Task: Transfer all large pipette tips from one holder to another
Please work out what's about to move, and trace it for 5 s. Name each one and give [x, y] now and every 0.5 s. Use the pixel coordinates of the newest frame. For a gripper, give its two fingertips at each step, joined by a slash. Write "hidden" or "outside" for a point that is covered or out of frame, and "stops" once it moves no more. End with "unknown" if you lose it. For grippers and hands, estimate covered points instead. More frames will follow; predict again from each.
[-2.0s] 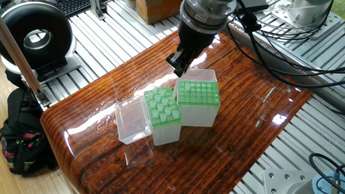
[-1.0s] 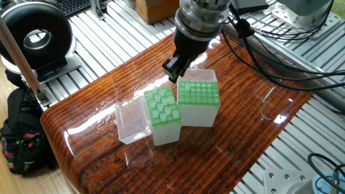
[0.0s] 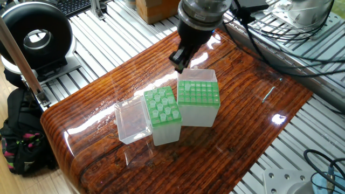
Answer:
gripper: [178, 72]/[184, 66] [191, 75]/[195, 69] [198, 81]/[201, 74] [194, 84]/[197, 75] [187, 87]/[191, 79] [185, 90]/[190, 82] [185, 90]/[190, 82] [185, 90]/[189, 82] [185, 91]/[188, 83] [184, 90]/[186, 86] [185, 89]/[186, 86]

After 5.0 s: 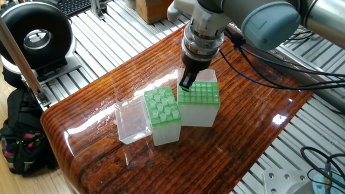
large translucent pipette tip: [187, 95] [187, 95] [184, 73] [183, 63] [178, 60] [168, 59] [163, 58] stops
gripper: [184, 91]/[187, 85] [184, 89]/[186, 87] [186, 84]/[186, 82] [182, 71]/[183, 69] [182, 58]/[183, 56] [181, 46]/[182, 44] [167, 38]/[169, 36] [161, 43]/[163, 41] [160, 50]/[162, 48] [164, 53]/[166, 52] [164, 55]/[166, 53]

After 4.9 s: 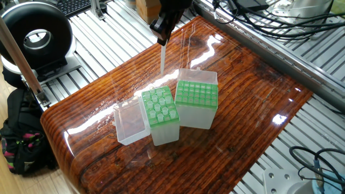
large translucent pipette tip: [163, 58] [165, 70] [165, 73] [165, 72] [164, 72] [164, 72] [164, 72] [164, 72] [164, 72] [165, 77] [165, 99]
gripper: [164, 55]/[166, 53] [163, 58]/[165, 57] [164, 57]/[166, 55] [164, 55]/[166, 53] [163, 55]/[165, 53] [161, 58]/[163, 56] [162, 58]/[164, 56] [162, 60]/[165, 56] [162, 63]/[167, 56] [161, 63]/[166, 57] [167, 58]/[167, 58]

